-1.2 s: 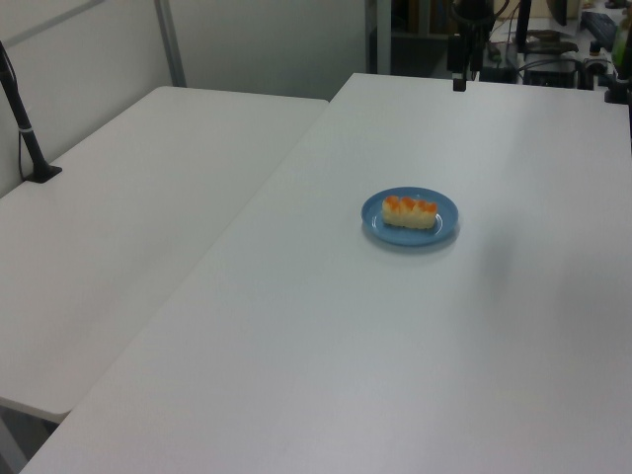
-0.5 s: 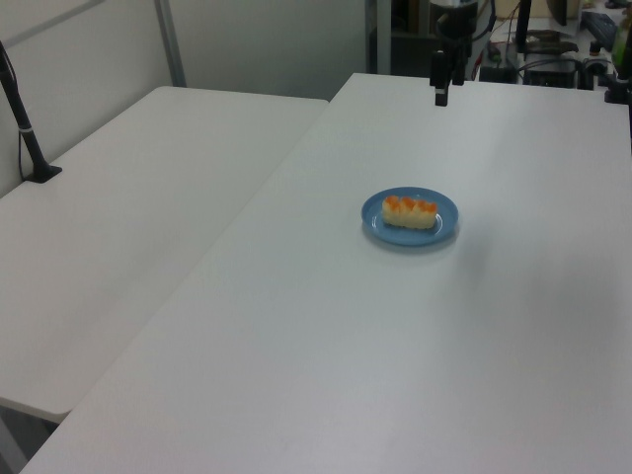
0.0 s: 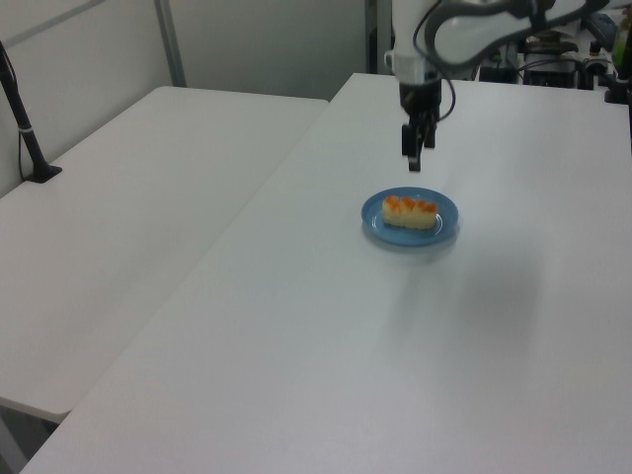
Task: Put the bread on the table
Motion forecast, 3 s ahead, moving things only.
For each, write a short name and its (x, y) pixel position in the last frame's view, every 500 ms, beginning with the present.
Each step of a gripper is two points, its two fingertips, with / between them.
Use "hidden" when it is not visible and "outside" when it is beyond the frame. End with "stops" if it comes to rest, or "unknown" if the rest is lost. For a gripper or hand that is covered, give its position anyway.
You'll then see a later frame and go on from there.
yellow bread with orange top: (410, 212) (410, 212) (409, 213) (413, 174) (420, 157) (428, 164) (428, 164)
gripper: (429, 150)/(416, 171) (416, 202)/(405, 226) (415, 210)/(410, 224) (410, 175)/(406, 183) (437, 141)/(433, 151) (433, 154)/(426, 171) (445, 91)/(425, 111)

